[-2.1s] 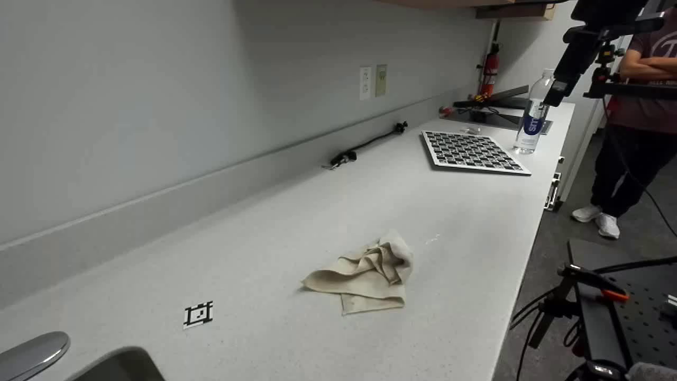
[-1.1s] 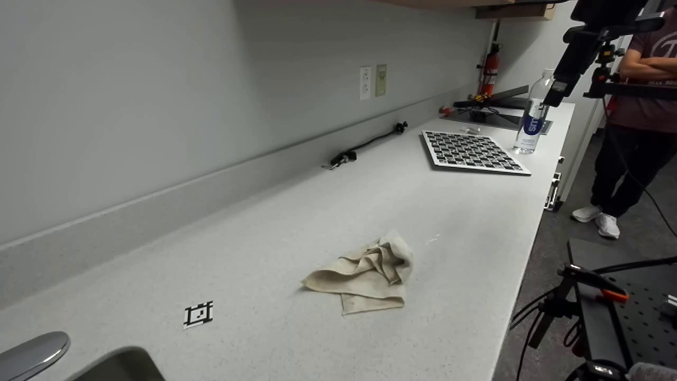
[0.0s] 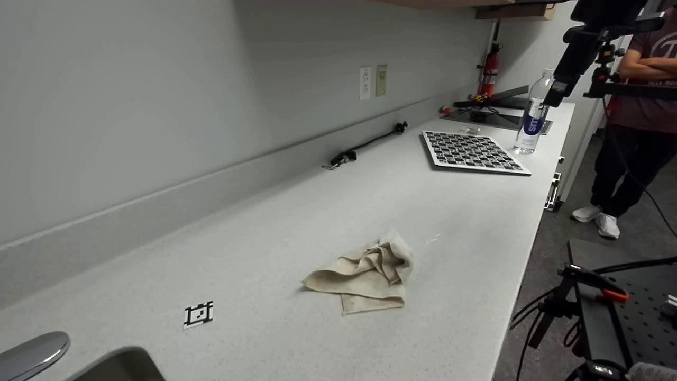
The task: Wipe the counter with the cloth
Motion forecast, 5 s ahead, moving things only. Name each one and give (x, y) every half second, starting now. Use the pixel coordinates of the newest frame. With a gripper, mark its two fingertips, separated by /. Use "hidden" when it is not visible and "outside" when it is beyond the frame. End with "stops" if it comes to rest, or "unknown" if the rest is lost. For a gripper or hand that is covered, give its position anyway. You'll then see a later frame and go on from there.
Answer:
gripper: (563, 94)/(552, 104) (546, 97)/(537, 107) (525, 101)/(515, 112) (523, 105)/(513, 117) (495, 132)/(487, 151) (455, 175)/(446, 198) (446, 185)/(437, 209) (430, 205)/(421, 232) (404, 235)/(394, 267) (389, 250)/(382, 284) (385, 264)/(378, 297)

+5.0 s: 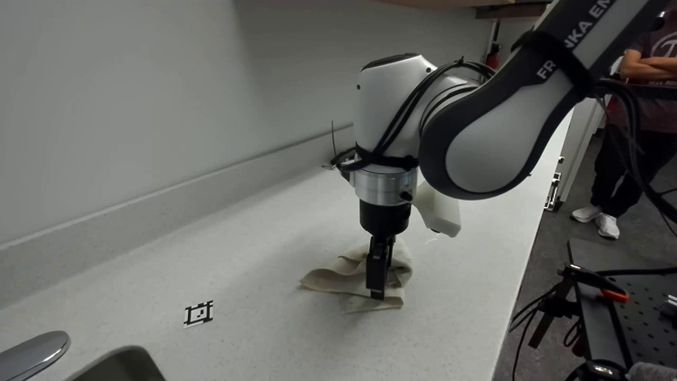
beige cloth: (367, 275) (362, 275) (364, 273) (370, 265) (385, 249) (400, 234) (411, 228) (411, 237) stops
gripper: (385, 264)/(378, 297) (381, 266)/(378, 277) (381, 262)/(380, 265) (396, 235)/(394, 238) (422, 205)/(420, 207) (434, 191)/(432, 193) (446, 200)/(439, 207) (450, 201)/(432, 218) (444, 200)/(423, 216) stops

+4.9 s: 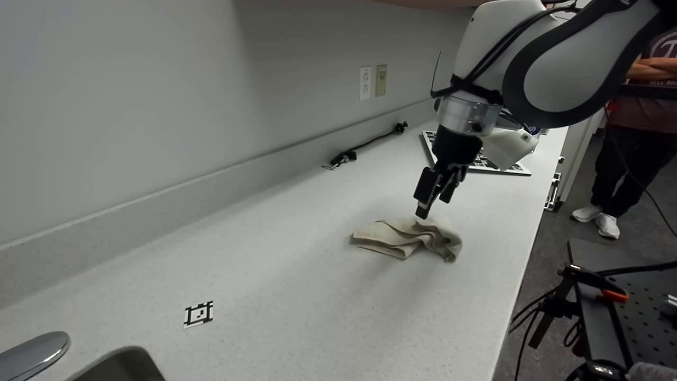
beige cloth: (410, 238) (410, 238) (407, 238) (400, 242) (393, 250) (400, 231) (415, 213) (407, 223) (390, 249) (396, 241) (411, 219)
gripper: (443, 201)/(422, 216) (442, 211)/(423, 225) (429, 229)/(422, 234) (419, 236)/(418, 237) (409, 247)/(409, 248) (414, 224)/(414, 225) (431, 210)/(430, 210) (425, 217)/(424, 218) (404, 244)/(403, 245) (407, 237)/(407, 238) (428, 213)/(427, 214)

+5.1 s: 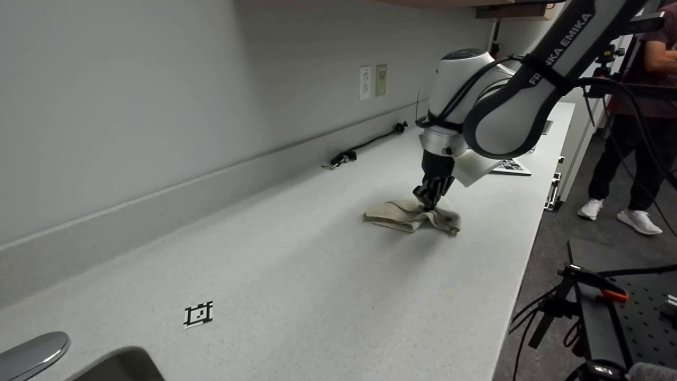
beige cloth: (414, 216) (402, 228) (393, 248) (401, 239) (417, 219) (408, 230) (408, 255) (416, 250) (417, 242) stops
gripper: (430, 212)/(429, 213) (421, 220)/(420, 221) (407, 246)/(406, 247) (415, 232)/(414, 233) (434, 212)/(433, 212) (423, 226)/(422, 227) (421, 252)/(420, 253) (428, 241)/(428, 242) (430, 232)/(429, 232) (427, 233)/(422, 239) (439, 208)/(424, 227)

